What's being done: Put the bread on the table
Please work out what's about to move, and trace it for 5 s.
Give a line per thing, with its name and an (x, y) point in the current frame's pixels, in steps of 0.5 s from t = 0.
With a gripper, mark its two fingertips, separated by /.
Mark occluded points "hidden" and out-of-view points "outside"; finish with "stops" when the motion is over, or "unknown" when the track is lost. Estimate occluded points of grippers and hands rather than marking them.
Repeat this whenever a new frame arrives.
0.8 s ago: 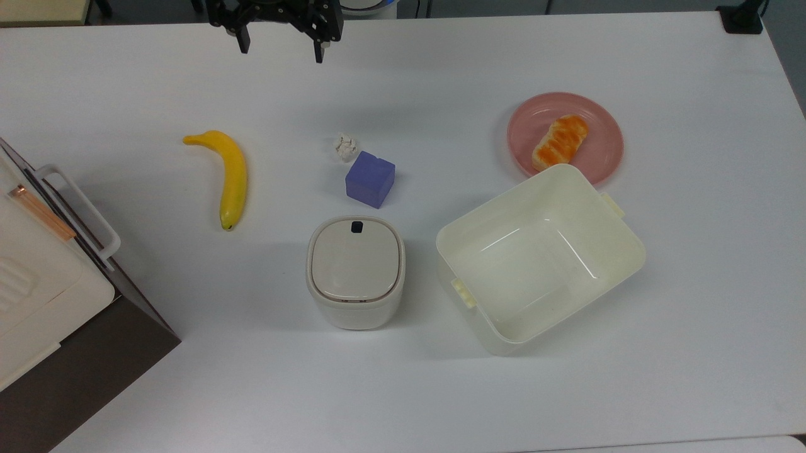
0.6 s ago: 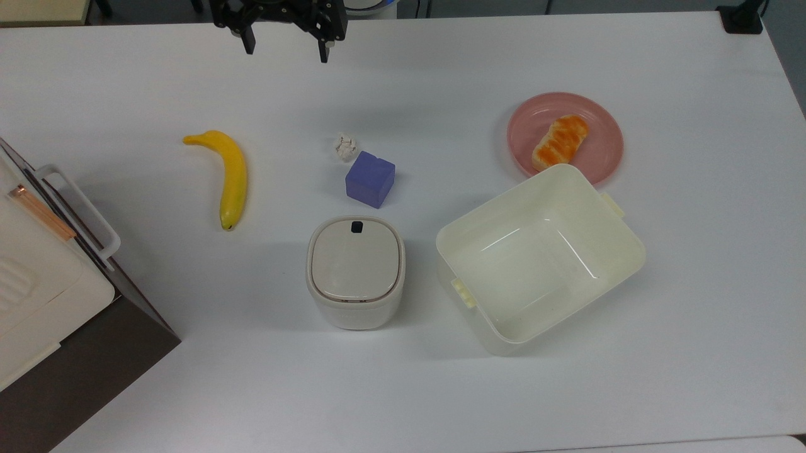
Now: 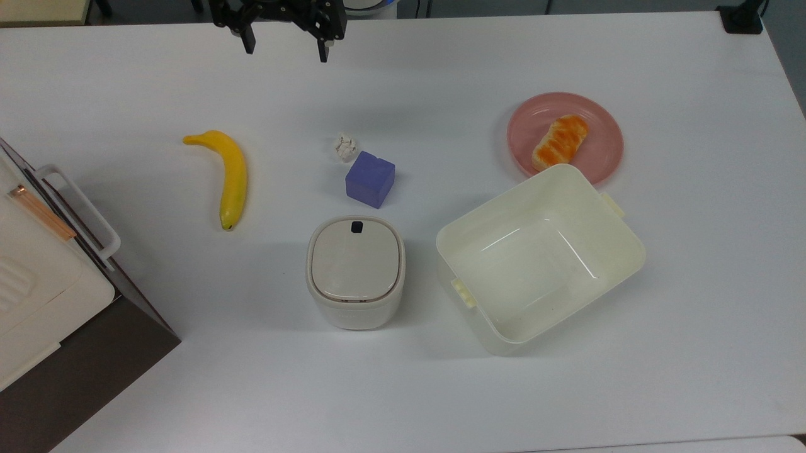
golden bread roll: (560, 142) (560, 142) (560, 142) (560, 142) (560, 142) (560, 142) (558, 142) (544, 139) (498, 130) (445, 154) (424, 164)
gripper: (255, 49)/(323, 58) (262, 63)/(316, 70) (278, 84)/(316, 88) (362, 85)/(421, 88) (508, 99)/(564, 104) (542, 113)/(596, 125) (533, 138)/(577, 150) (550, 145)/(557, 147) (486, 133)/(499, 135) (399, 152)/(440, 159) (373, 137)/(429, 148)

